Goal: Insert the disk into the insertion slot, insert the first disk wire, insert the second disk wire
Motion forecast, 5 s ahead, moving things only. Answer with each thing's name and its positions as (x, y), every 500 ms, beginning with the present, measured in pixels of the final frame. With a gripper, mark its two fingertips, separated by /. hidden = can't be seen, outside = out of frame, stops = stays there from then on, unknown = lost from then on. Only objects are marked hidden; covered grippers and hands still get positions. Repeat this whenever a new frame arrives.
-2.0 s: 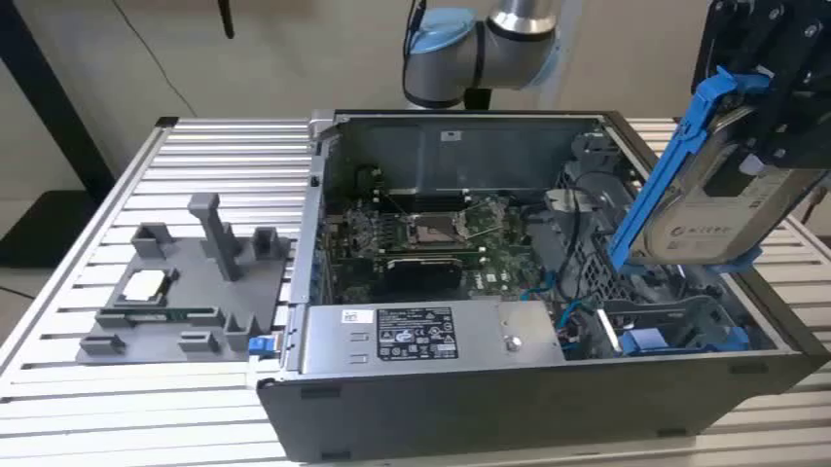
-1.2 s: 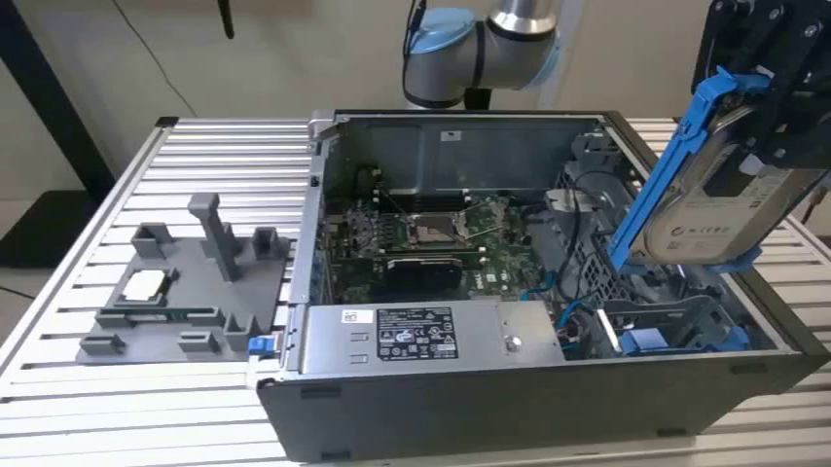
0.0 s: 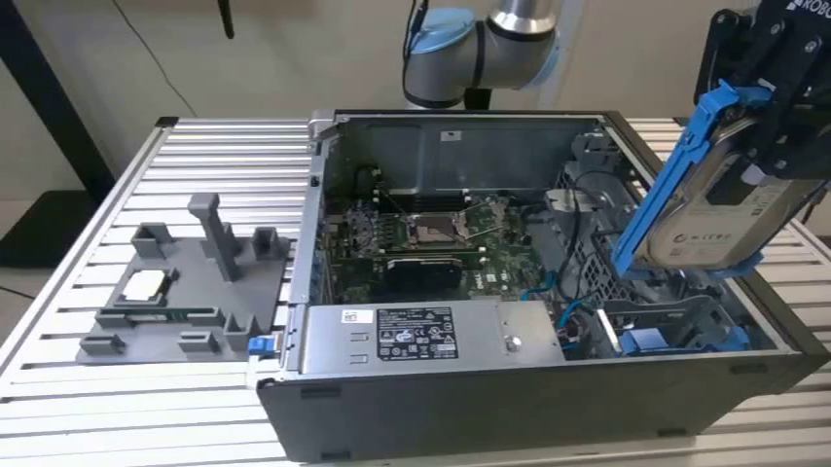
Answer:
hard disk in blue caddy: (735, 192) (736, 198) (735, 205) (734, 211) (731, 219) (728, 227) (725, 235) (721, 241) (716, 248) (711, 253) (708, 258)
gripper: (702, 180)/(721, 200) (705, 185)/(724, 206) (702, 192)/(721, 213) (700, 199)/(719, 220) (699, 206)/(717, 227) (697, 214)/(715, 235) (695, 221)/(713, 243) (693, 228)/(710, 249) (691, 234)/(708, 256) (689, 240)/(706, 261) (687, 243)/(704, 264)

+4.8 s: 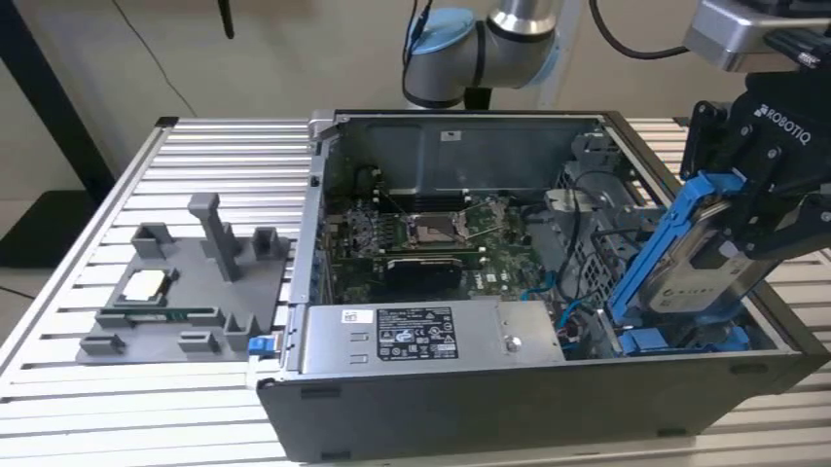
hard disk in blue caddy: (709, 257) (706, 259) (704, 262) (701, 266) (698, 269) (695, 272) (693, 274) (691, 276) (690, 277) (670, 306) (641, 348)
gripper: (688, 242)/(705, 263) (686, 245)/(703, 266) (683, 247)/(700, 268) (681, 249)/(696, 270) (676, 253)/(692, 274) (672, 259)/(687, 280) (670, 263)/(685, 284) stops

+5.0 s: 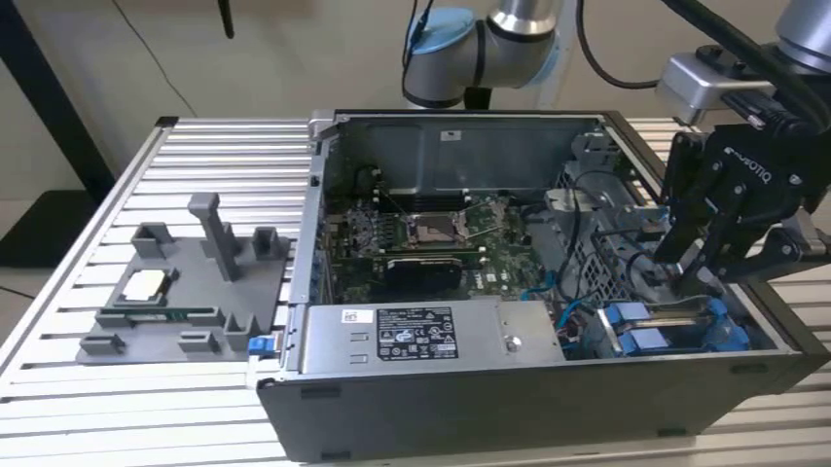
gripper: (667, 260)/(687, 289) (670, 255)/(690, 283) (665, 250)/(684, 278) (661, 239)/(680, 266) (655, 230)/(673, 256) (649, 222)/(666, 249) (647, 220)/(663, 247) (646, 220)/(662, 246) (645, 220)/(660, 246) (643, 219)/(656, 242) (645, 223)/(649, 232)

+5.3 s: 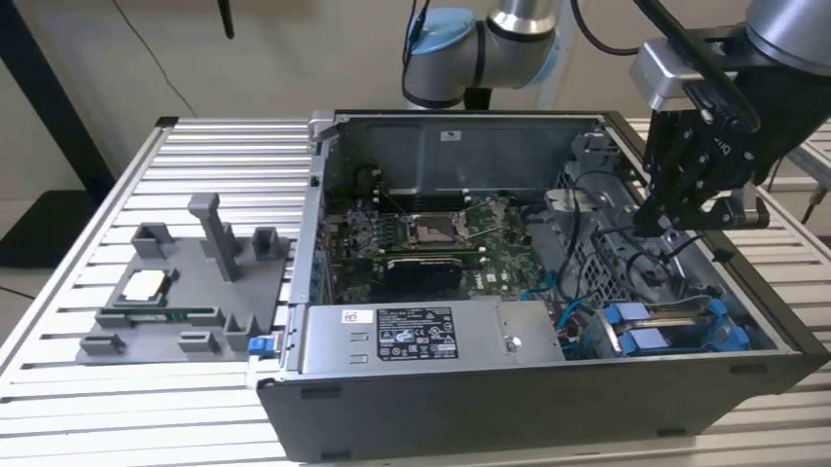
gripper: (645, 223)/(649, 231) (645, 223)/(649, 232) (645, 225)/(650, 233) (648, 227)/(653, 235) (653, 231)/(657, 239) (653, 231)/(658, 239) (653, 231)/(658, 239) (653, 233)/(658, 241) (656, 240)/(660, 248) (660, 248)/(665, 256) (667, 255)/(672, 263)

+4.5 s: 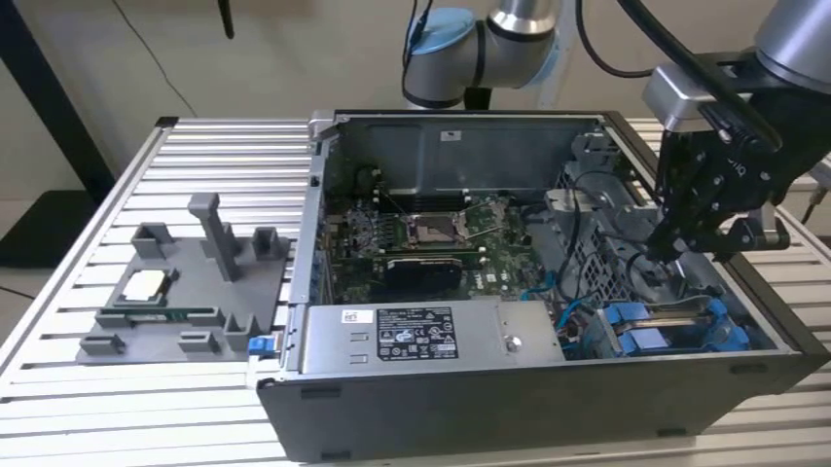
gripper: (660, 248)/(665, 256) (667, 255)/(672, 263) (669, 257)/(674, 265) (669, 258)/(675, 266) (672, 261)/(677, 269) (675, 264)/(680, 272) (678, 267)/(683, 275) stops

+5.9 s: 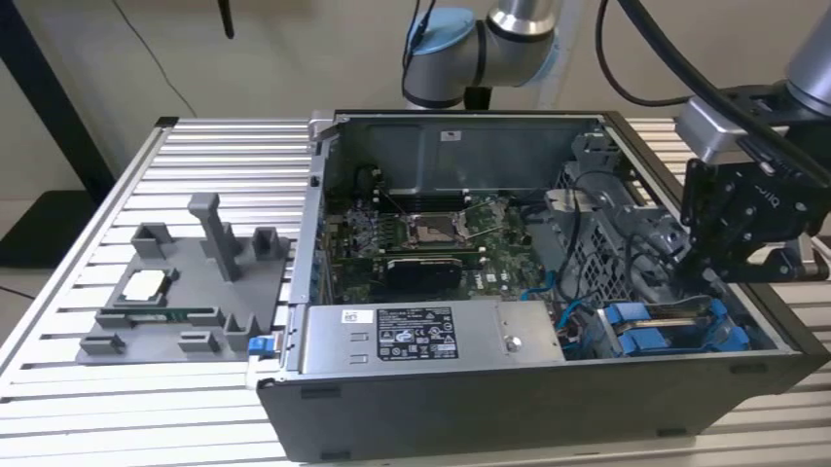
gripper: (687, 276)/(692, 285) (691, 282)/(697, 290) (690, 287)/(695, 296) (689, 290)/(695, 298) (689, 291)/(695, 300) (689, 292)/(694, 301) (688, 293)/(694, 302) (687, 295)/(693, 303) (684, 299)/(690, 308) (681, 296)/(691, 311) (686, 289)/(697, 305)

